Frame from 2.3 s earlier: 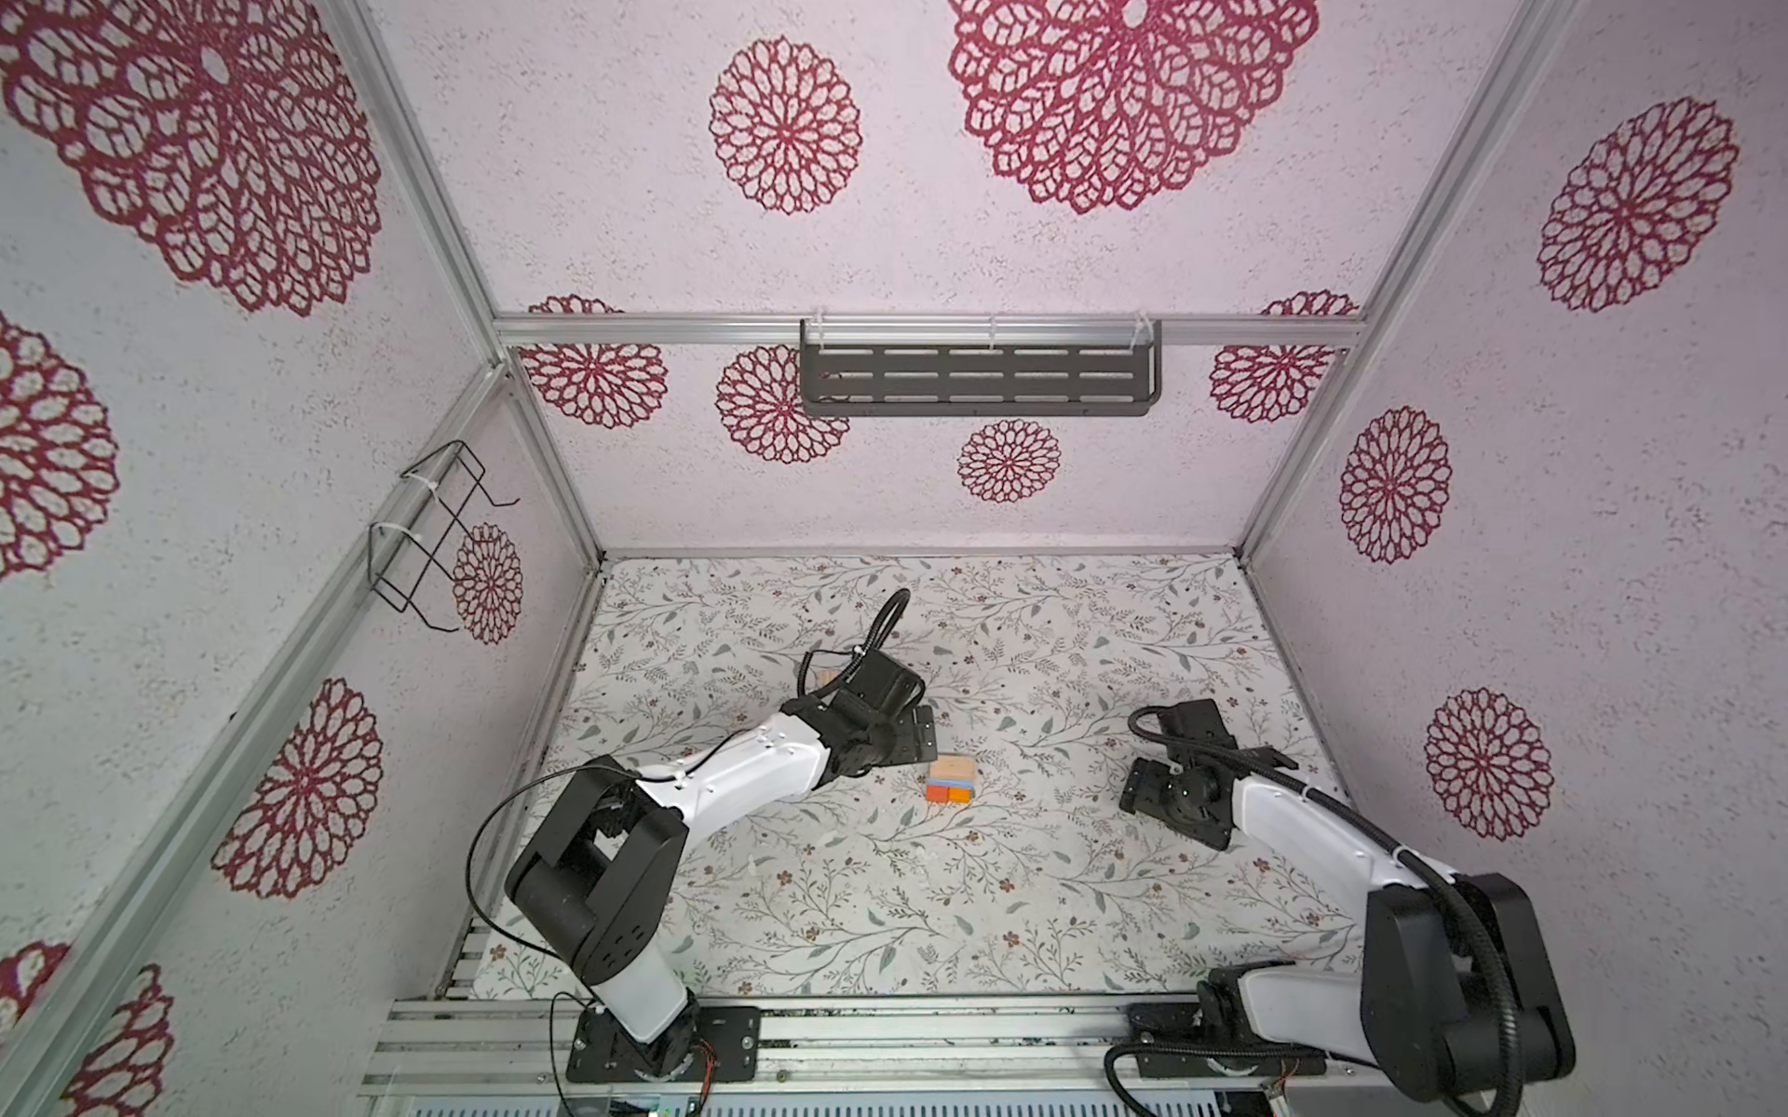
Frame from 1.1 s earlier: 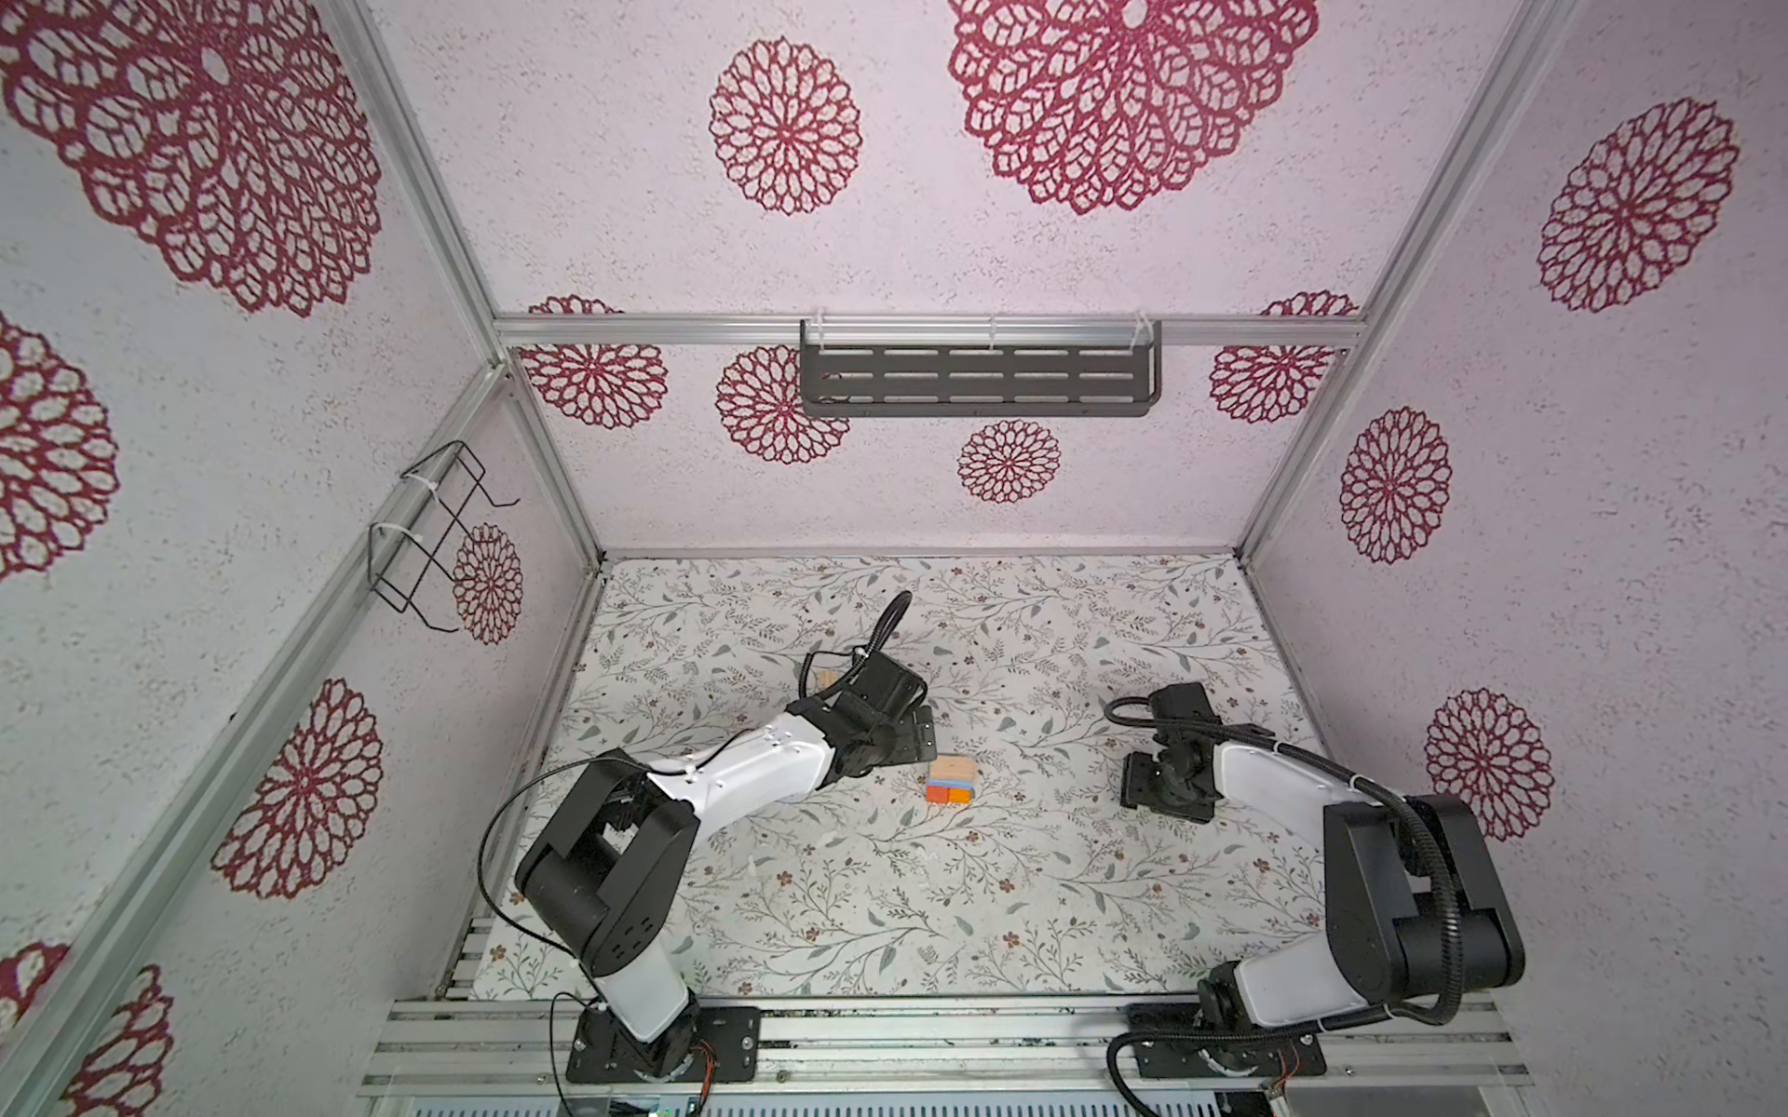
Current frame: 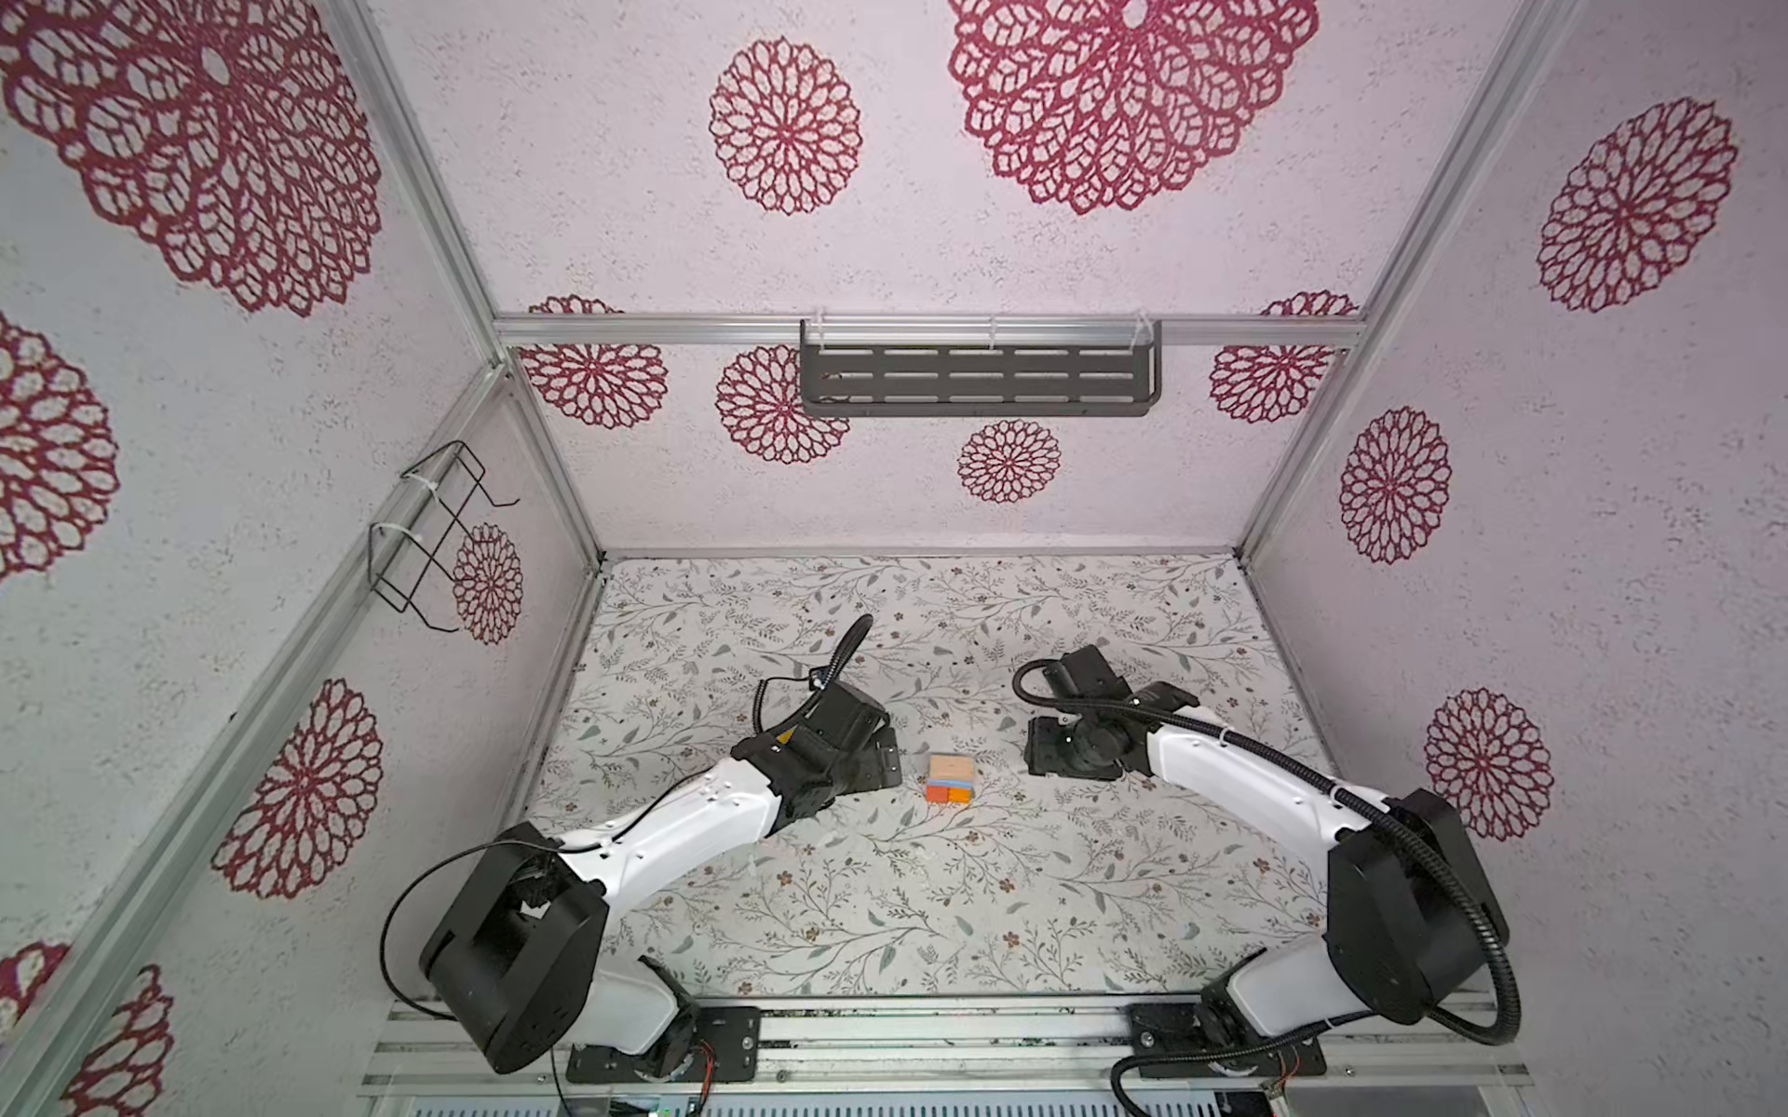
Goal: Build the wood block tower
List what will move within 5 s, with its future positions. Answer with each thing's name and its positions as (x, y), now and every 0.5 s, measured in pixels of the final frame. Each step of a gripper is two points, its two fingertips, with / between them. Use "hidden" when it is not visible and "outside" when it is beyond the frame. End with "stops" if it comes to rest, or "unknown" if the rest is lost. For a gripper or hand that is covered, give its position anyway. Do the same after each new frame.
robot's left gripper: (823, 764)/(891, 754) (798, 782)/(867, 770) (776, 796)/(845, 780) (777, 795)/(845, 778) (776, 794)/(844, 777) (772, 796)/(840, 777) (770, 799)/(837, 781) stops
robot's right gripper: (1027, 757)/(1071, 761) (960, 759)/(1004, 759) (936, 761)/(980, 760) (935, 764)/(979, 763) (935, 763)/(978, 763) (932, 764)/(976, 766) (927, 763)/(971, 765) (930, 764)/(974, 766) (929, 764)/(973, 766) (925, 762)/(976, 765) (923, 750)/(994, 751)

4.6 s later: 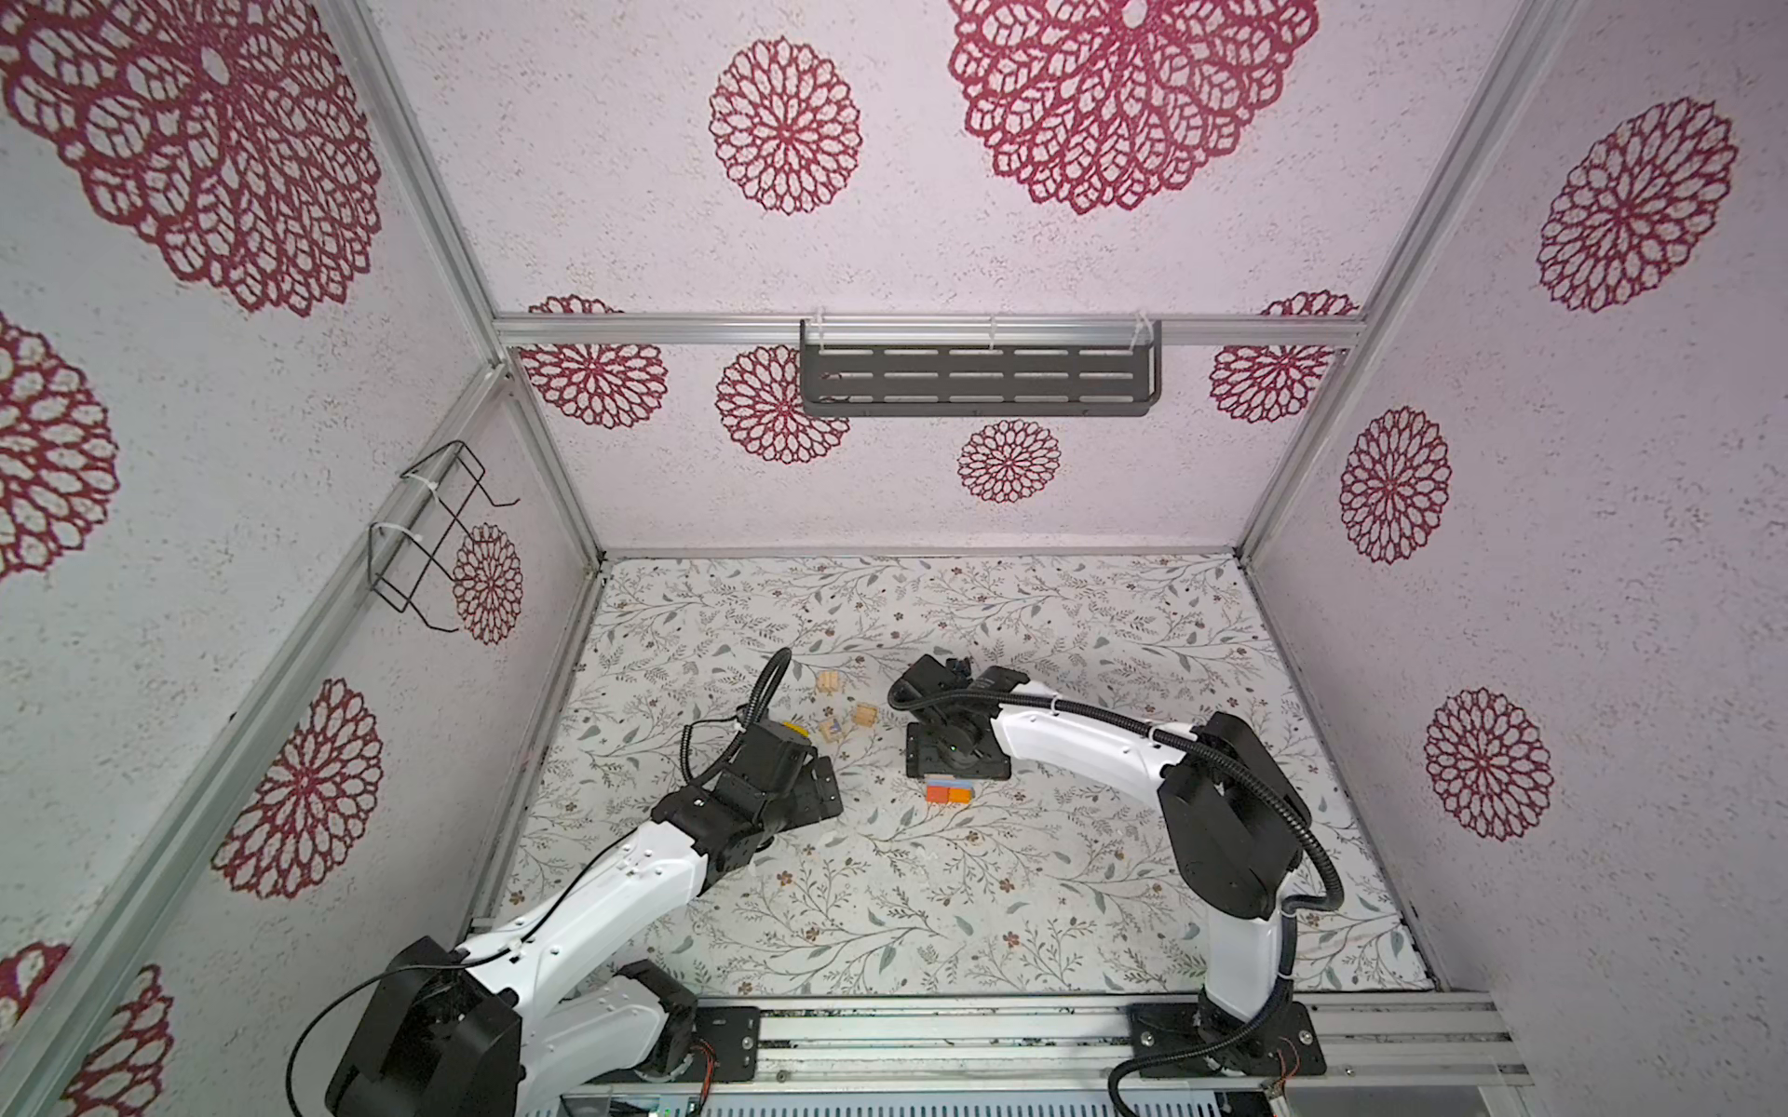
small natural wood block: (827, 726) (827, 726) hidden hidden hidden hidden hidden hidden hidden (877, 748) (854, 756)
robot's left gripper: (765, 799)/(833, 780) (753, 784)/(822, 763) (771, 745)/(816, 732) (803, 730)/(838, 720) (814, 730)/(847, 721) (822, 732)/(851, 724) (824, 732)/(848, 726) (824, 723)/(847, 717) (888, 686)/(915, 684) (920, 709)/(948, 709) (872, 725)/(916, 724)
robot's right gripper: (920, 762)/(982, 764) (930, 739)/(1002, 739) (1016, 708)/(1079, 713) (1037, 702)/(1090, 705) (1030, 706)/(1084, 709) (1030, 703)/(1086, 706) (1029, 706)/(1085, 709) (1032, 715)/(1092, 722) (1066, 722)/(1124, 742) (1085, 727)/(1140, 753) (1085, 727)/(1139, 752)

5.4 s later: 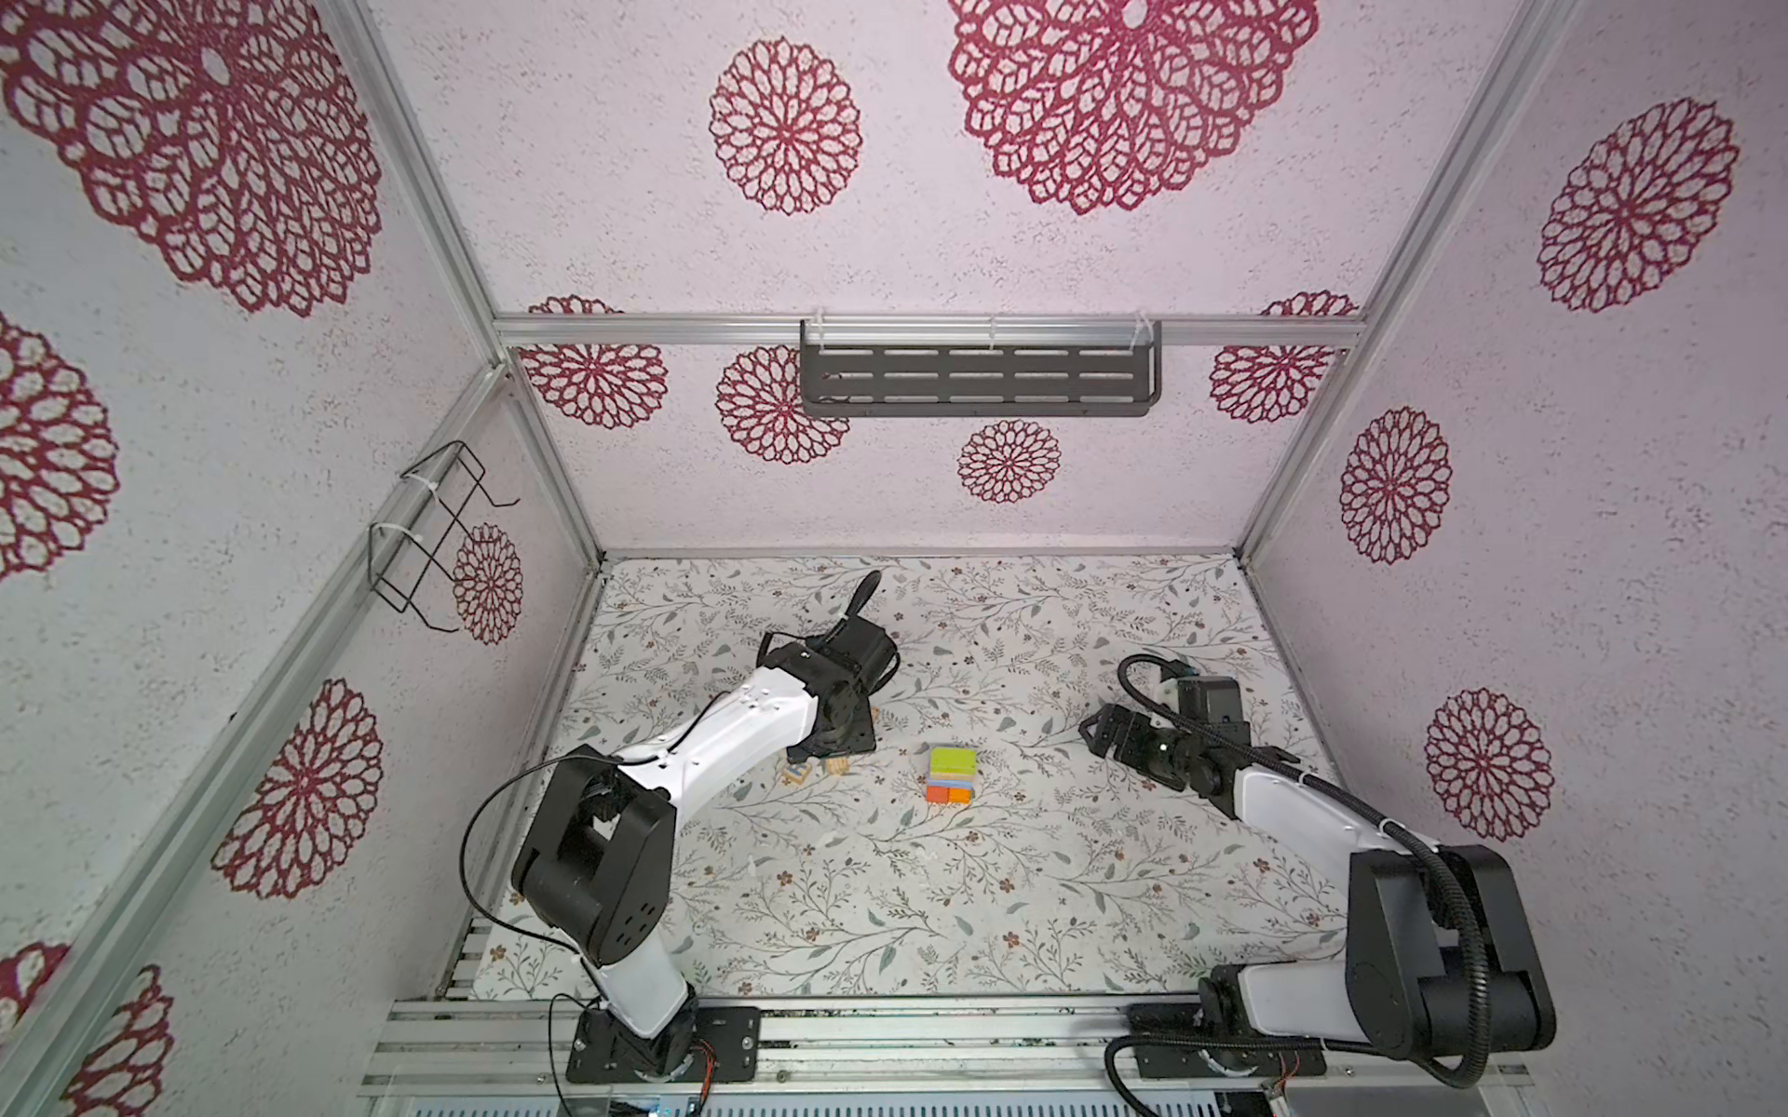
robot's left gripper: (810, 746)/(856, 740) (811, 756)/(852, 748) (818, 764)/(853, 756) (826, 763)/(847, 758) (872, 713)/(894, 710) (936, 710)/(958, 710) (944, 733)/(967, 734) (945, 748)/(968, 749) stops

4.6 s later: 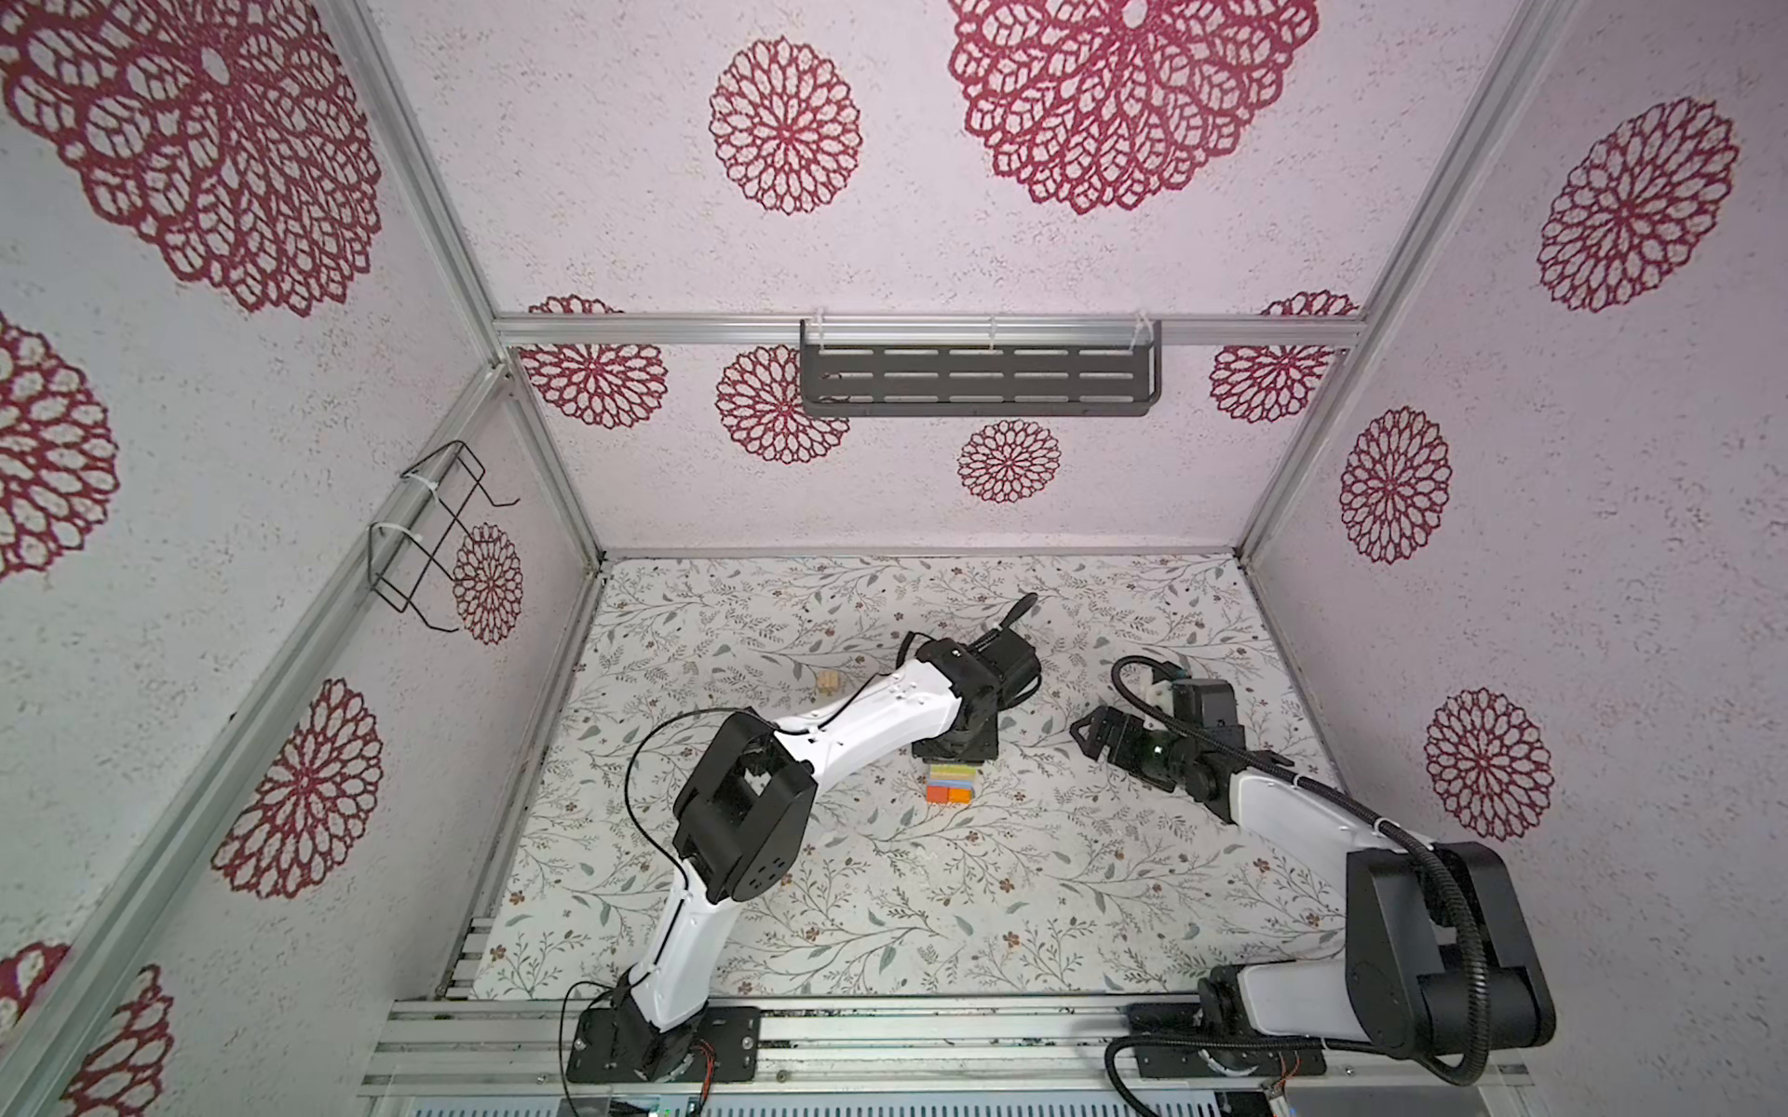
small natural wood block: hidden hidden hidden hidden hidden (863, 715) (863, 715) (863, 715) (863, 715) (863, 720) (903, 707)
robot's left gripper: (939, 750)/(961, 750) (940, 749)/(961, 750) (939, 751)/(965, 751) (922, 737)/(979, 738) (827, 717)/(897, 706) (828, 707)/(883, 701) (843, 715)/(886, 711) (847, 712)/(881, 711) (854, 708)/(875, 708) (852, 715)/(872, 714) (885, 695)/(907, 696)
robot's right gripper: (1073, 729)/(1123, 753) (1072, 727)/(1123, 751) (1072, 727)/(1123, 751) (1072, 727)/(1123, 751) (1071, 731)/(1122, 755) (1052, 703)/(1103, 725) stops

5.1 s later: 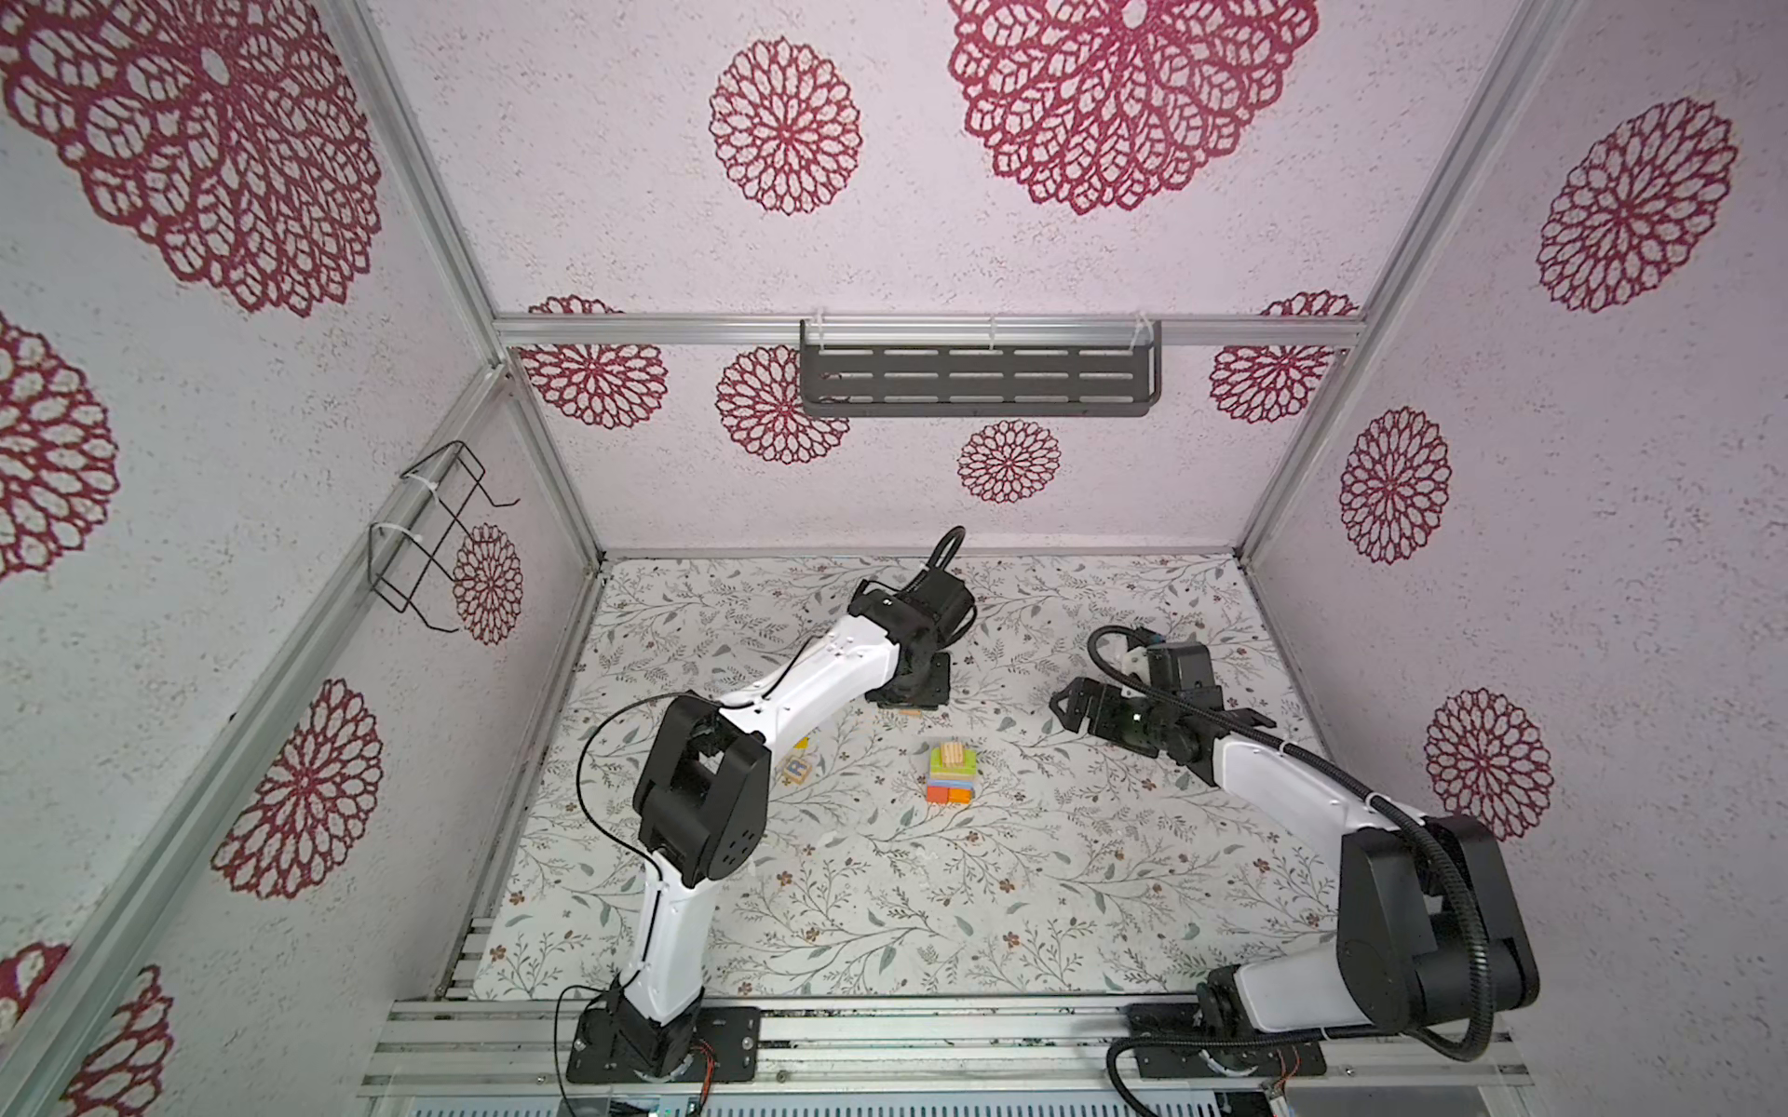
small natural wood block: (913, 704) hidden hidden hidden hidden (950, 748) stops
robot's left gripper: (902, 697)/(925, 698) (931, 716)/(954, 717) (938, 724)/(961, 724) (935, 735)/(958, 733) (939, 732)/(962, 730) (943, 736)/(966, 734) (940, 741)/(964, 738) (918, 727)/(987, 721) (824, 700)/(896, 680) (727, 767)/(792, 732) (698, 814)/(755, 769)
robot's right gripper: (1053, 703)/(1106, 723) (1067, 731)/(1121, 752) (1069, 731)/(1122, 753) (1069, 729)/(1122, 751) (1068, 728)/(1121, 750) (1068, 728)/(1121, 750) (1068, 728)/(1121, 750) (1069, 729)/(1122, 751) (1065, 676)/(1118, 691) (931, 648)/(985, 646) (834, 658)/(878, 653)

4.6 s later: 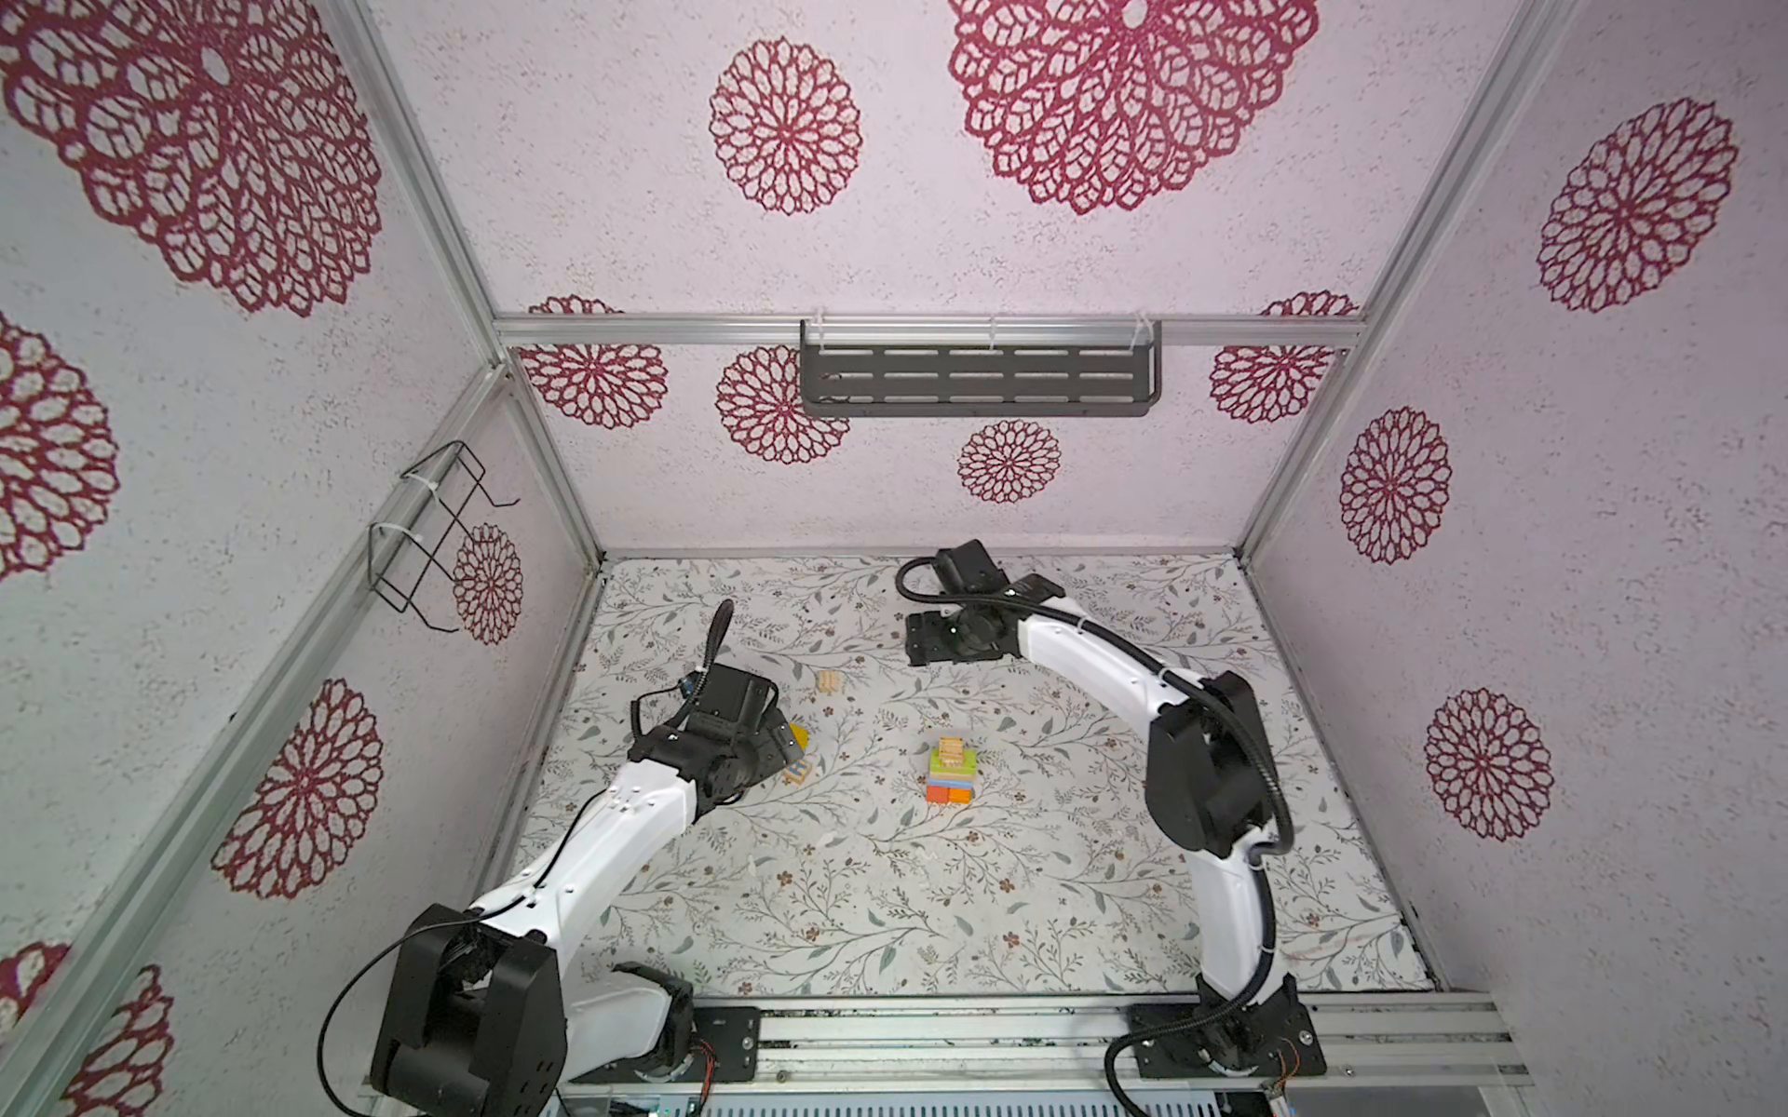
robot's left gripper: (721, 778)/(783, 741) (698, 814)/(754, 768) (702, 812)/(756, 768) (703, 810)/(756, 765) (704, 809)/(756, 764) (704, 810)/(756, 765) (707, 816)/(760, 770) (722, 787)/(780, 746) (754, 764)/(816, 730) (790, 762)/(855, 733) (782, 769)/(847, 740)
robot's right gripper: (907, 648)/(960, 644) (825, 667)/(869, 661) (803, 673)/(844, 668) (805, 675)/(841, 671) (810, 681)/(841, 676) (821, 681)/(845, 677) (824, 681)/(843, 677) (842, 661)/(863, 656) (921, 655)/(943, 652) (970, 694)/(994, 694) (956, 712)/(979, 713)

